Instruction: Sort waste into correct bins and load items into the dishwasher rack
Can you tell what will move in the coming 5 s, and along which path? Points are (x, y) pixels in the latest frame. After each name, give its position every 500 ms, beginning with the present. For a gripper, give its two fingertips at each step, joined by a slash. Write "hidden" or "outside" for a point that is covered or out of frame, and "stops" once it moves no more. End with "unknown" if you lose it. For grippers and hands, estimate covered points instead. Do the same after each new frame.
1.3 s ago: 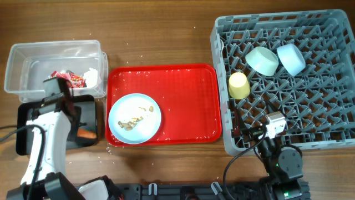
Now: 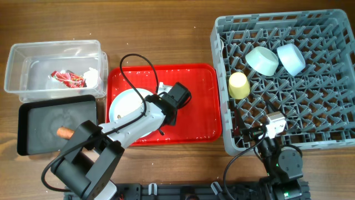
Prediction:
light blue plate: (135, 113) (135, 103) (104, 118) (84, 117) (85, 110) (87, 104) (148, 71) (214, 44) (221, 51) (221, 49) (220, 48)
rice and food scraps: (132, 115) (129, 106) hidden (82, 123) (80, 121) (78, 120) (77, 118) stops
robot's left gripper: (160, 115)/(160, 115) (158, 104)/(158, 104) (128, 103)/(128, 103) (100, 96)/(100, 96) (71, 97)/(71, 97) (70, 98)/(70, 98) (134, 68)/(134, 68) (233, 44)/(234, 44) (203, 40)/(214, 28) (148, 60)/(170, 50) (124, 104)/(151, 97)

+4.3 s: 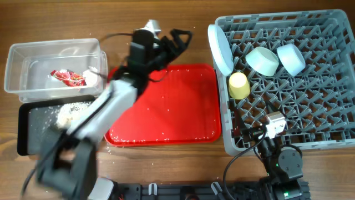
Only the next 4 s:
robot's left gripper: (177, 49)/(192, 35) (129, 92)/(156, 86) (127, 79)/(157, 83) (111, 90)/(143, 101) (104, 110)/(134, 118) (114, 110)/(141, 118) stops

